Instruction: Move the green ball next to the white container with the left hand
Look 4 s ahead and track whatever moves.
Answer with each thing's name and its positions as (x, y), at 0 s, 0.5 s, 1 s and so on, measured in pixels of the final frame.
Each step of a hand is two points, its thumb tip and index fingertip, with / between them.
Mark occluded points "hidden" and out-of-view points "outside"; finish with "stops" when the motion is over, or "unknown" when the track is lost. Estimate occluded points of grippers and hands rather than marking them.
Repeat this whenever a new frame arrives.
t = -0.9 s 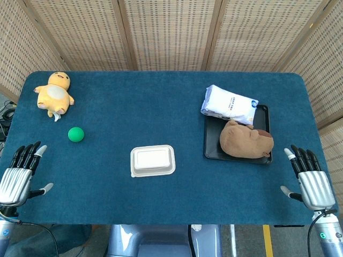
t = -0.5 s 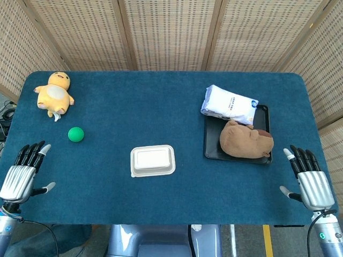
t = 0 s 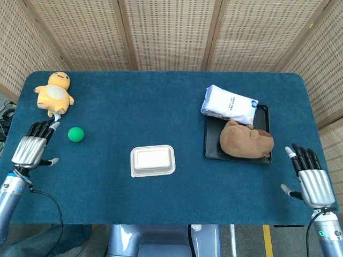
green ball: (76, 134) (76, 134) (76, 134) (81, 134) (105, 149) (119, 158) (122, 161) (124, 159) (124, 159)
left robot hand: (58, 159)/(59, 123) (71, 148)/(72, 117) (77, 144)/(79, 126) (81, 143)/(84, 126) (104, 158)/(110, 141) (117, 167)/(126, 151) (119, 170)/(128, 153) (118, 171)/(130, 147) (84, 158)/(86, 121)

